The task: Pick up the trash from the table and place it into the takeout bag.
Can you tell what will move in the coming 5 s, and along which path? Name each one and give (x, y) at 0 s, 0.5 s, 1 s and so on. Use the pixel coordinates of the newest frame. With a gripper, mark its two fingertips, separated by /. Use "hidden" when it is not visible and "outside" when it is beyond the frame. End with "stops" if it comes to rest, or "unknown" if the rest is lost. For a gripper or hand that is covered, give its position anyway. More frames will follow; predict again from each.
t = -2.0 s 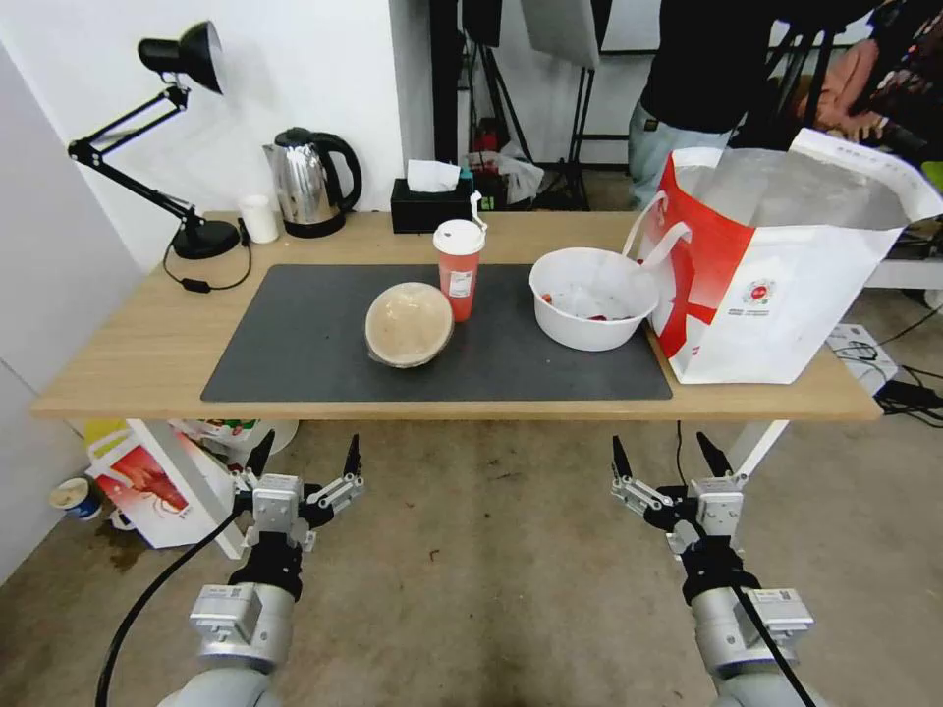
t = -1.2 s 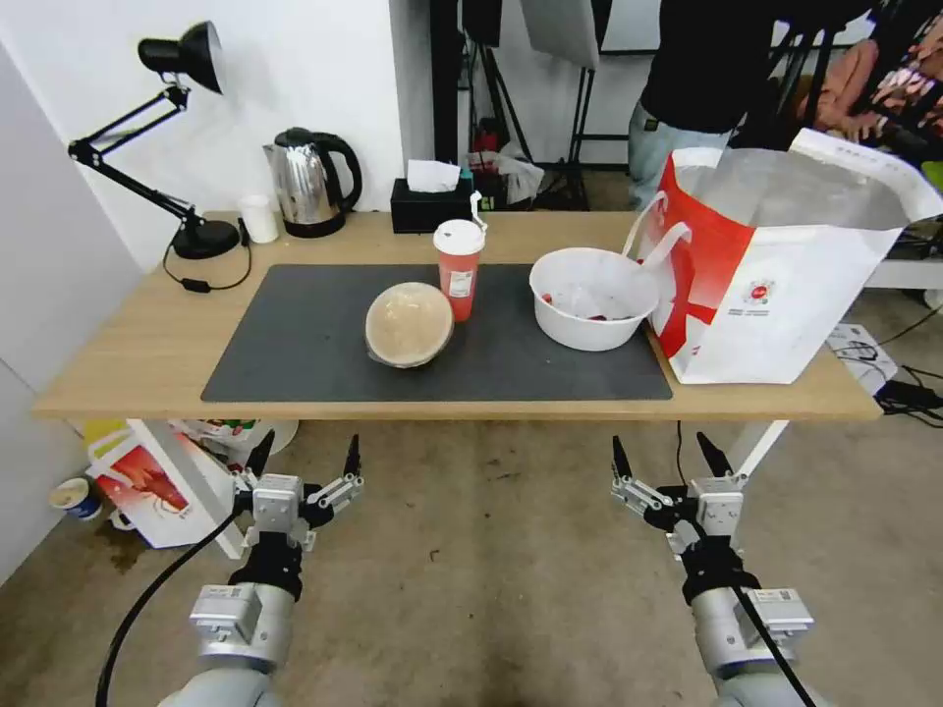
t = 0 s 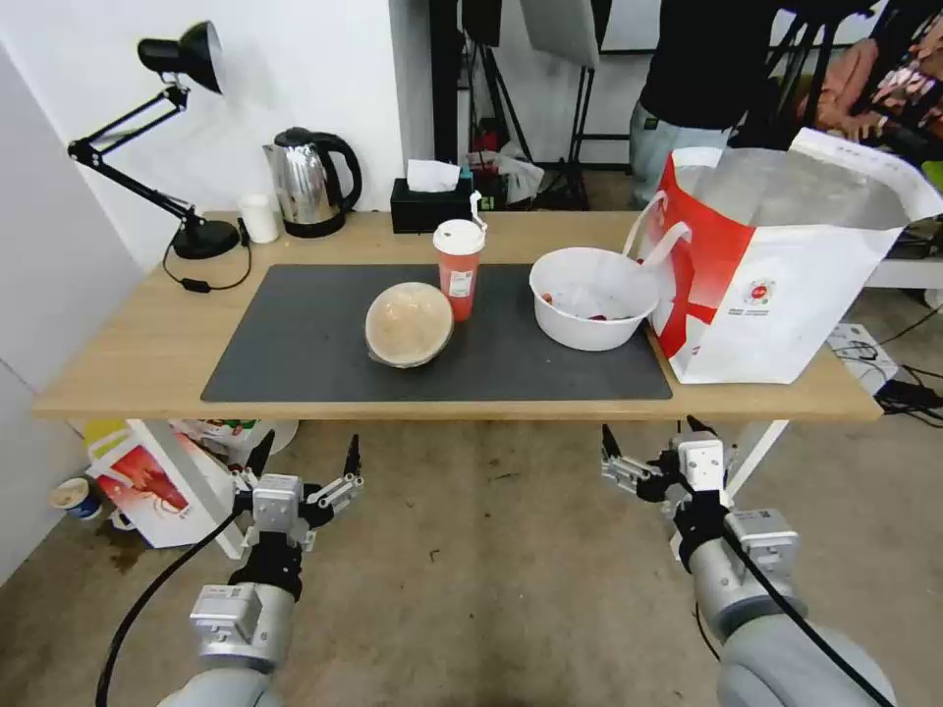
robot's right gripper: (687, 419)/(605, 427) (722, 342)/(635, 363) (713, 252)/(624, 292) (667, 213)/(593, 268) (656, 189)/(591, 253) (630, 183)/(578, 252) (607, 188)/(564, 260) (568, 223)/(559, 296) (558, 249)/(562, 314) (575, 288)/(590, 343) (577, 296)/(583, 348)

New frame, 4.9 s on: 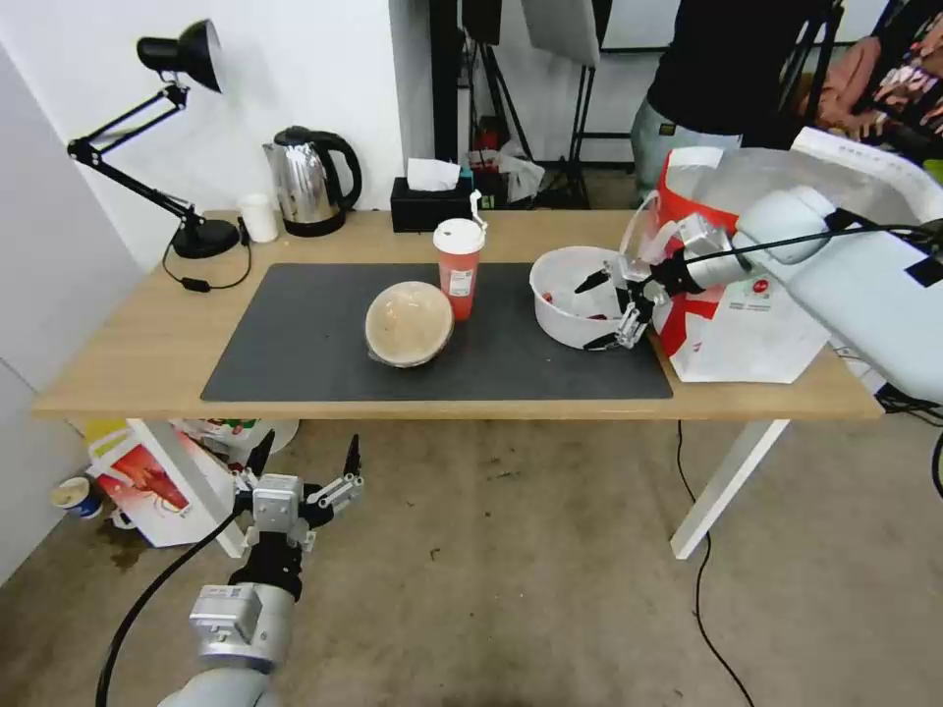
white plastic bowl: (594, 298) (594, 298) (594, 298) (594, 298) (594, 298) (594, 298) (594, 298) (586, 306) (606, 299) (606, 295) (562, 256)
robot's right gripper: (576, 294)/(584, 346) (574, 306)/(579, 357) (586, 320)/(592, 370) (594, 310)/(603, 361) (598, 317)/(608, 366) (604, 323)/(616, 372) (610, 330)/(621, 371) (613, 336)/(618, 355) (615, 340)/(615, 340) (608, 332)/(608, 332) (586, 314)/(586, 314)

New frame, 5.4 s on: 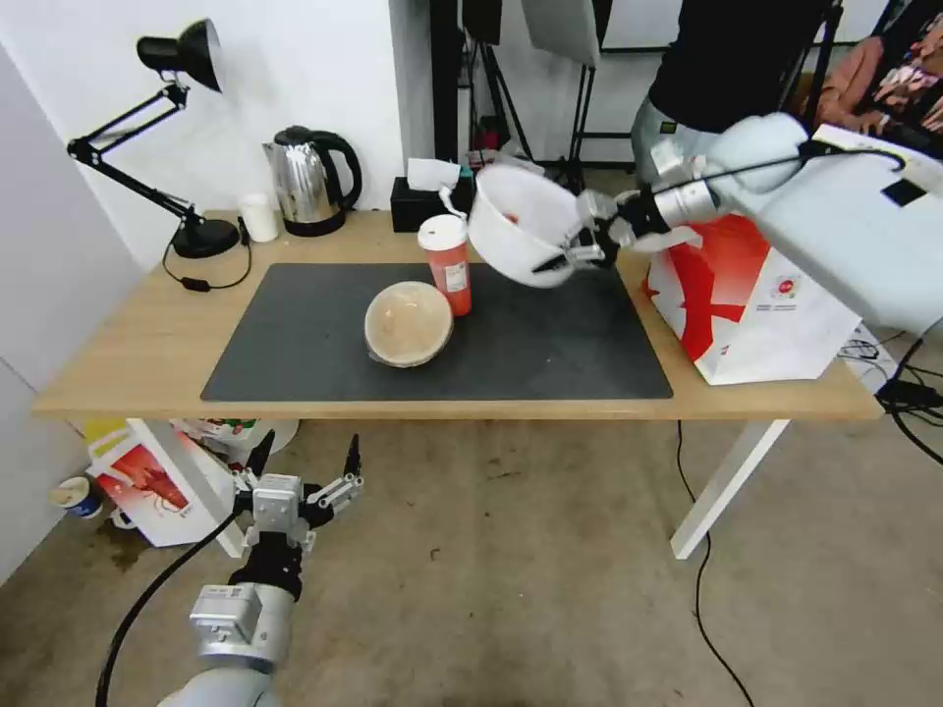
white plastic bowl: (528, 225) (543, 122) (565, 56) (599, 38) (663, 40) (731, 68) (769, 107) (794, 149) (790, 175) hidden hidden
red cup with white lid: (448, 264) (484, 260) (515, 264) (529, 274) stops
robot's right gripper: (533, 267)/(534, 267) (524, 153)/(524, 153) (564, 98)/(564, 98) (590, 73)/(590, 73) (657, 69)/(656, 69) (721, 112)/(721, 112) (758, 154)/(757, 154) (778, 195)/(778, 196) (769, 226)/(769, 226) (764, 226)/(760, 233) (776, 207)/(759, 238)

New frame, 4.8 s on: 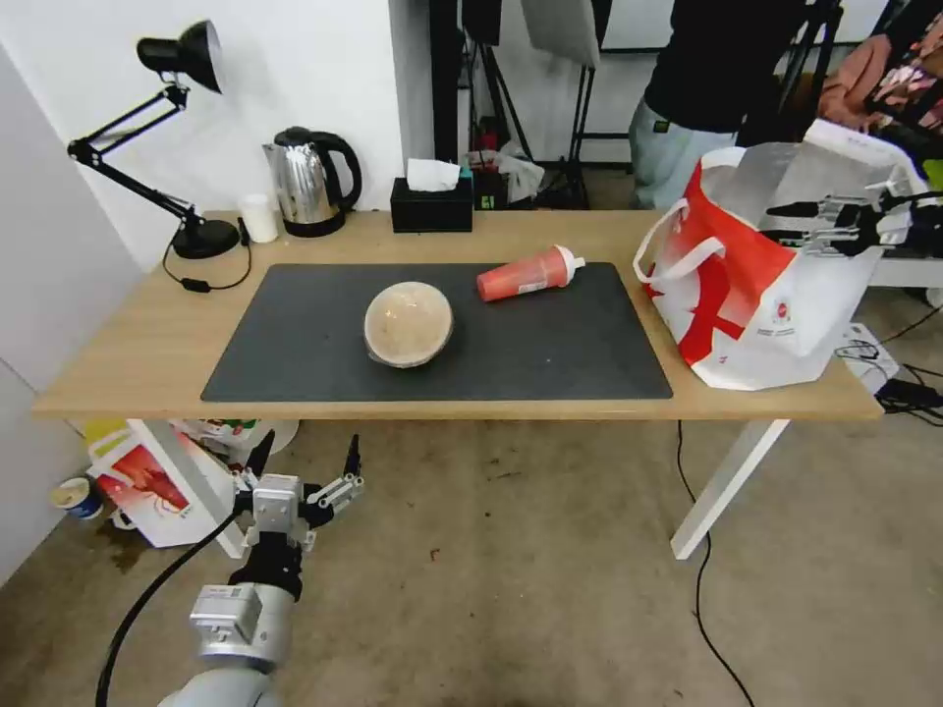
robot's right gripper: (771, 213)/(759, 234) (790, 179)/(762, 223) (781, 109)/(741, 148) (751, 70)/(697, 92) (727, 114)/(665, 123) (724, 131)/(658, 142) (657, 106)/(595, 119) outside outside/(632, 31) (803, 202)/(683, 226) (786, 289)/(671, 309)

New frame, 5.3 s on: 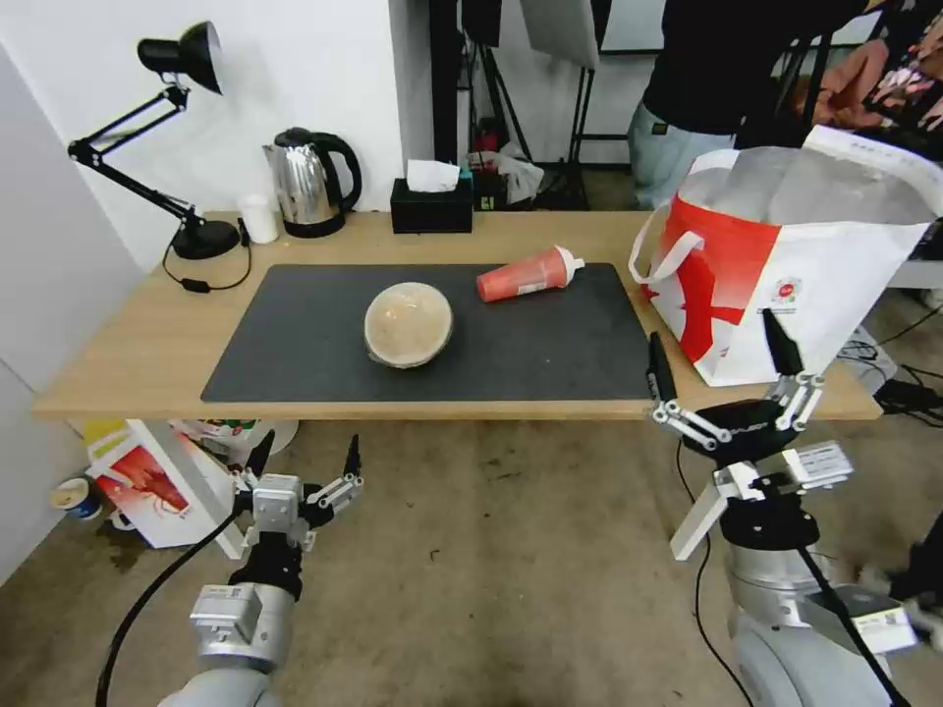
robot's right gripper: (758, 315)/(651, 338) (733, 359)/(632, 375) (694, 392)/(600, 408) (675, 414)/(585, 427) (675, 423)/(586, 432) (681, 434)/(593, 439) (687, 436)/(598, 439) (733, 327)/(626, 339) (634, 260)/(553, 295) (620, 171)/(549, 226) (588, 153)/(543, 219)

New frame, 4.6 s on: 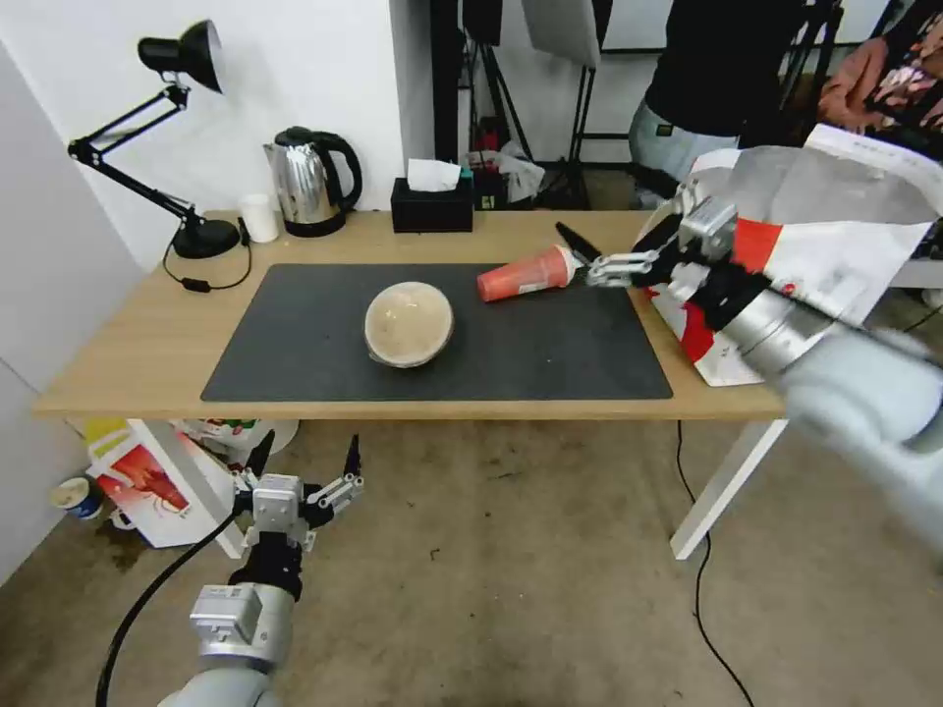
robot's right gripper: (626, 167)/(559, 225) (574, 139)/(536, 209) (518, 101)/(505, 179) (491, 141)/(501, 211) (514, 171)/(524, 235) (550, 184)/(555, 242) (571, 176)/(568, 231) (582, 166)/(568, 214) (559, 174)/(548, 222) (540, 188)/(530, 234) (558, 204)/(543, 244)

